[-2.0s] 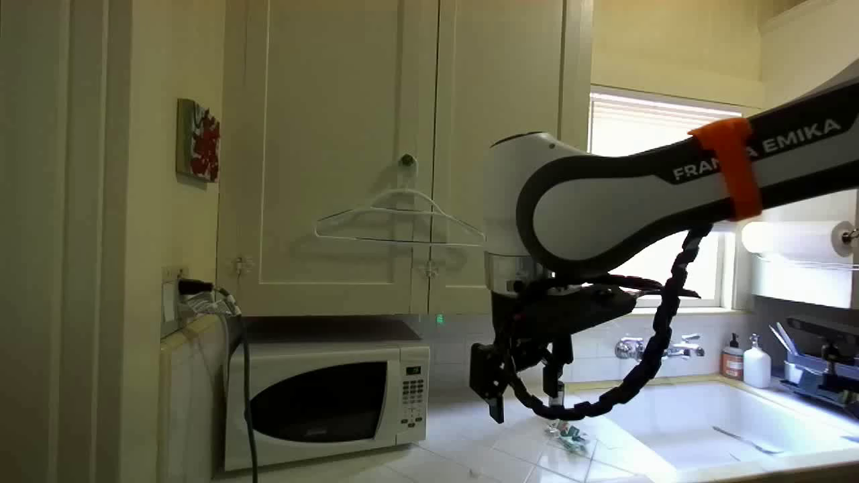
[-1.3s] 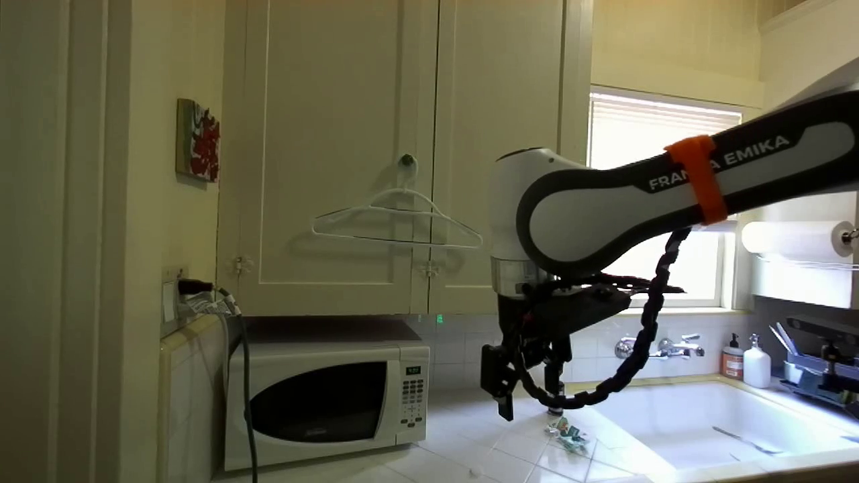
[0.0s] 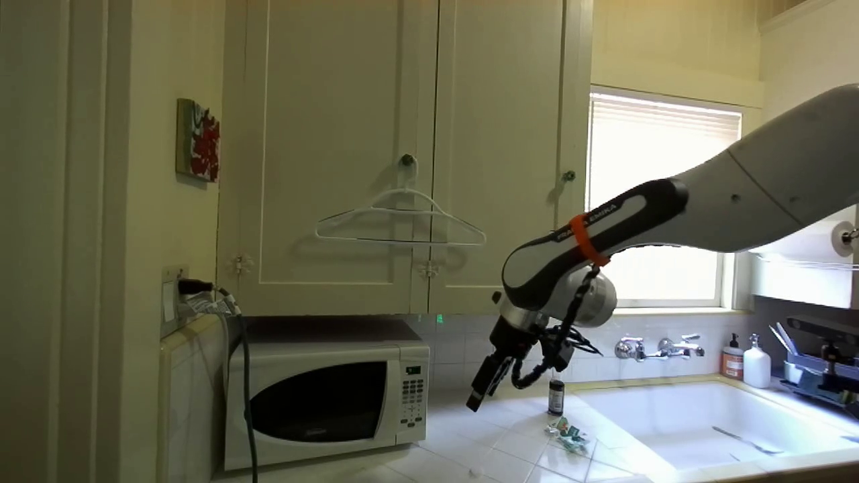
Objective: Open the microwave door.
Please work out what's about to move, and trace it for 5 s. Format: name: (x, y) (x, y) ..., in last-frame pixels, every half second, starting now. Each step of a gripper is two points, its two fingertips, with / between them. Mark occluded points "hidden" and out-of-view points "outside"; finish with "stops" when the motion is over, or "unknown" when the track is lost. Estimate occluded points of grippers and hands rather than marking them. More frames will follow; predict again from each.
gripper: (487, 394)/(473, 409) (483, 399)/(470, 407) (480, 406)/(470, 418) (493, 430)/(499, 455) (464, 406)/(475, 433) (441, 440)/(454, 464) (427, 444)/(437, 469) (414, 420)/(418, 447) (416, 402)/(415, 426) (406, 394)/(403, 415) (402, 395)/(396, 409)

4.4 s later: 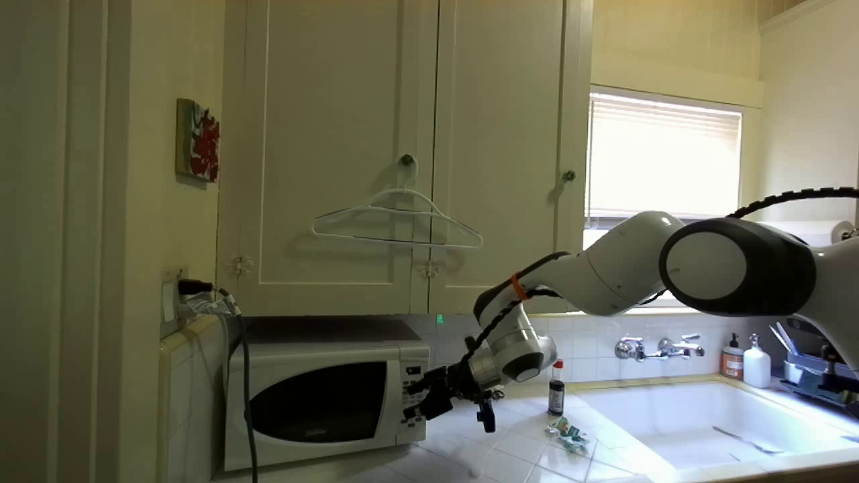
gripper: (408, 394)/(406, 417) (401, 394)/(396, 410) (409, 405)/(401, 412) (405, 398)/(395, 401) (399, 404)/(388, 405) (400, 407)/(393, 410) (391, 446)/(396, 448) (408, 476)/outside (440, 472)/outside (426, 437)/(428, 470) (412, 407)/(414, 437)

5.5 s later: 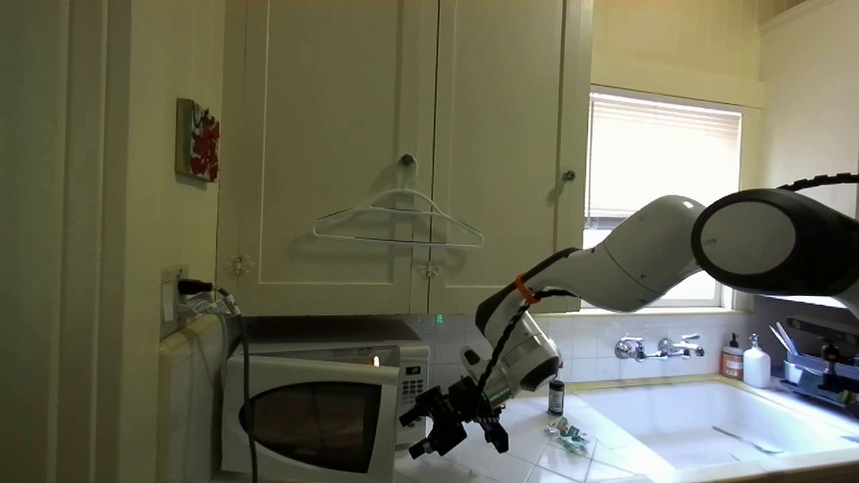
white microwave door with dark window: (310, 421) (310, 421) (310, 421) (309, 423) (308, 427) (307, 430) (303, 434) (302, 436) (302, 436) (300, 438) (292, 444)
gripper: (401, 426)/(412, 456) (401, 440)/(411, 467) (418, 434)/(416, 456) (408, 407)/(405, 426) (394, 411)/(398, 428) (383, 440)/(401, 451) (412, 450)/(425, 460) (407, 419)/(406, 431) (397, 414)/(392, 426) (383, 415)/(378, 426) (356, 443)/(353, 453)

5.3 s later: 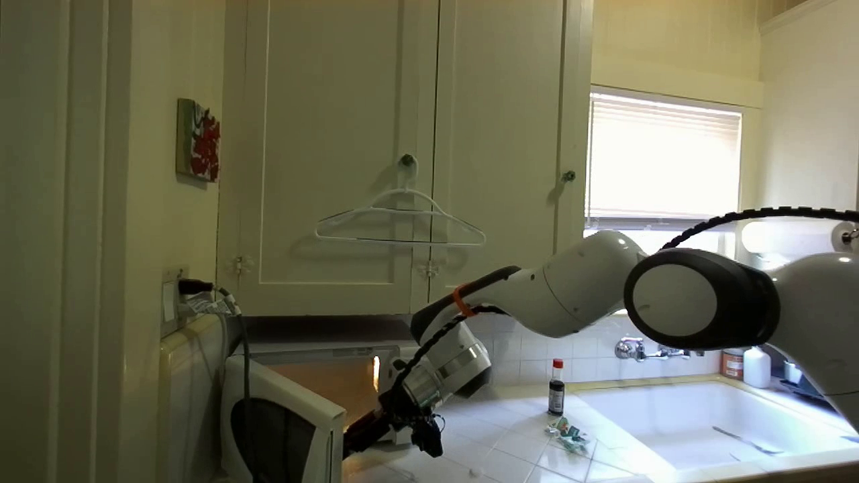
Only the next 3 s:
white microwave door with dark window: (283, 451) (272, 457) stops
gripper: (333, 452)/(333, 462) (298, 455)/(305, 463) (312, 456)/(312, 462) (367, 476)/(357, 481) (410, 482)/outside (464, 468)/(443, 478) (513, 423)/(479, 431)

